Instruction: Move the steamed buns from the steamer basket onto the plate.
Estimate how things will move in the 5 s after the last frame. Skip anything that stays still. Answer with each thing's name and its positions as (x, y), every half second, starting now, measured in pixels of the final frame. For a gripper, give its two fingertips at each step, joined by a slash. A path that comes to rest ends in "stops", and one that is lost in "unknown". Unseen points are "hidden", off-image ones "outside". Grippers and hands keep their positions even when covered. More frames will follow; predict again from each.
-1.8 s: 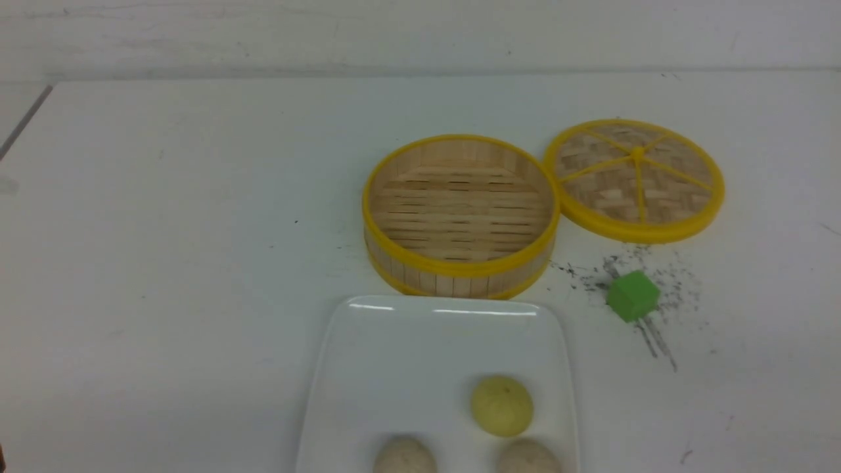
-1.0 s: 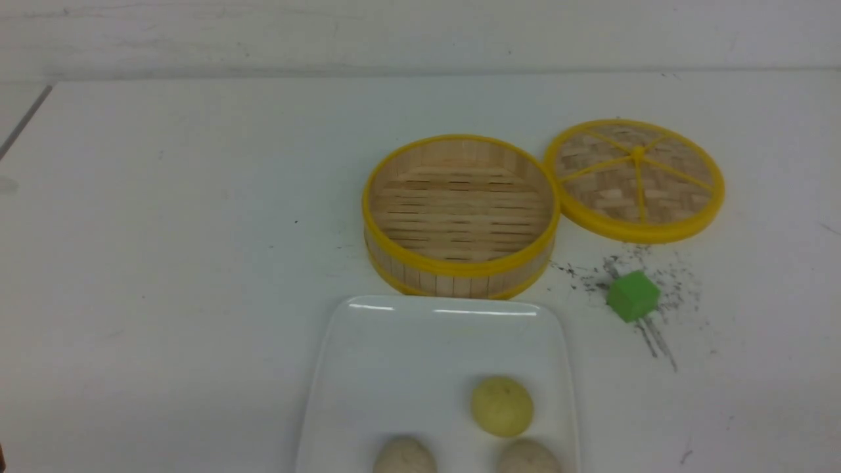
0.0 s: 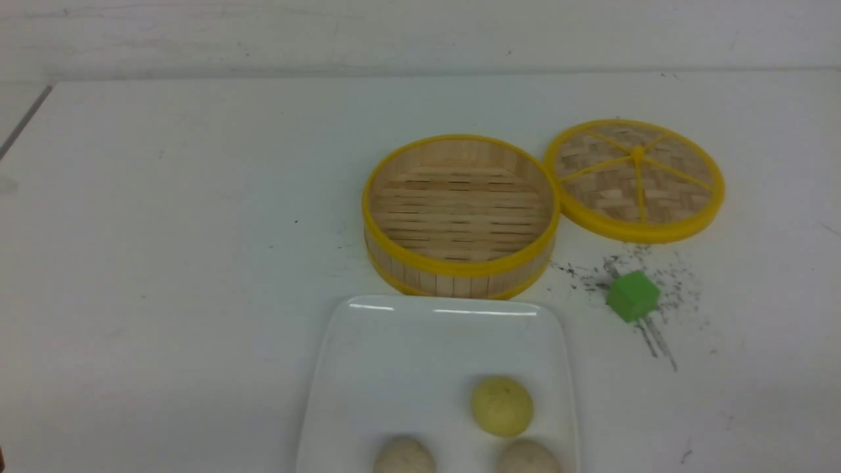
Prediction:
robot's left gripper: outside outside outside outside outside outside outside (10, 464)/(65, 467) outside outside outside

